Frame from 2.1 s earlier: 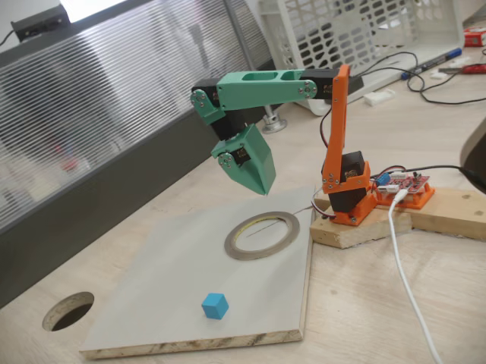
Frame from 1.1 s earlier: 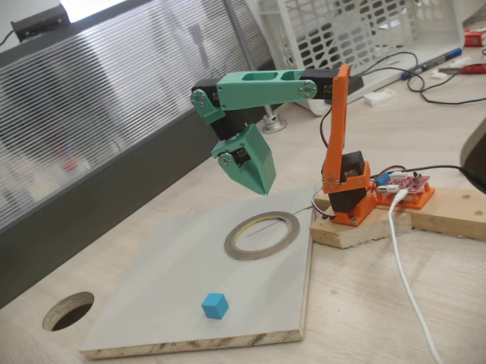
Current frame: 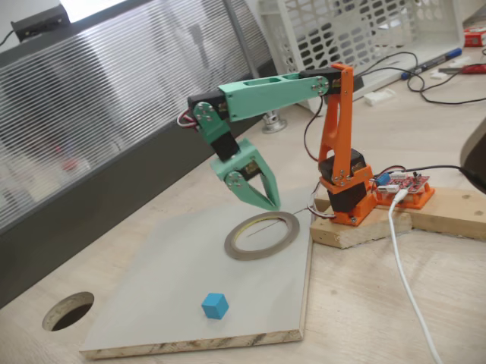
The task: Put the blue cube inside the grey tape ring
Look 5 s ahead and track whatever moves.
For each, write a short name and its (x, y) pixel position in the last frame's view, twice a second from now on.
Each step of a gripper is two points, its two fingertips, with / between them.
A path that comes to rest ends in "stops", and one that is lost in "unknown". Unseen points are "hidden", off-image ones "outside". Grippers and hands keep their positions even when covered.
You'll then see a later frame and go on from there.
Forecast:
gripper: (287, 217)/(287, 216) (297, 225)/(296, 224) (233, 277)/(233, 276) (229, 279)/(228, 279) (234, 284)/(234, 283) (240, 287)/(239, 287) (224, 301)/(224, 300) (221, 303)/(220, 302) (222, 304)/(221, 303) (220, 305)/(217, 300) (228, 272)/(199, 235)

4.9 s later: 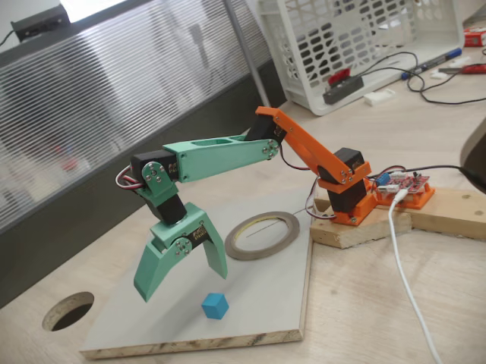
blue cube: (215, 306) (215, 306) (215, 306) (215, 306) (215, 306) (215, 306) (215, 306) (214, 305) (213, 304) (206, 278) (199, 251)
gripper: (228, 273)/(201, 237) (228, 272)/(199, 235) (243, 293)/(211, 250) (244, 294)/(211, 251) (247, 297)/(216, 256) (250, 299)/(220, 260) (250, 299)/(220, 260) (243, 325)/(227, 300) (241, 324)/(234, 314) (240, 323)/(235, 316) (204, 276)/(200, 271)

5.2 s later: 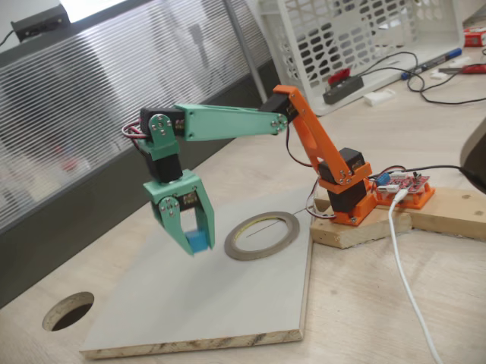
blue cube: (197, 240) (233, 232) (263, 225) (262, 226) (260, 227) (254, 231) (250, 233) (246, 234) stops
gripper: (207, 269)/(204, 263) (262, 224)/(265, 218) (265, 247)/(268, 241) (265, 247)/(268, 241) (265, 247)/(268, 241) (260, 244)/(263, 238) (275, 225)/(291, 187) (268, 213)/(286, 172) (247, 194)/(266, 159) (250, 199)/(265, 170) (253, 204)/(254, 202)

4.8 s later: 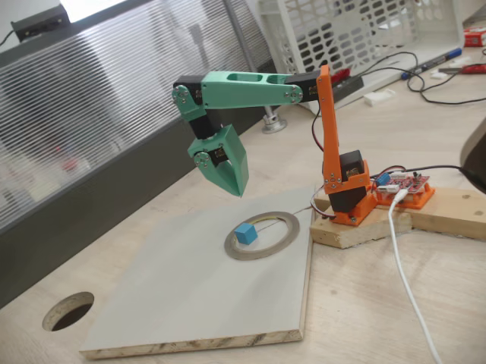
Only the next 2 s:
gripper: (253, 203)/(253, 203) (253, 204)/(254, 202) (253, 204)/(254, 202) (272, 207)/(273, 205) (271, 208)/(272, 206)

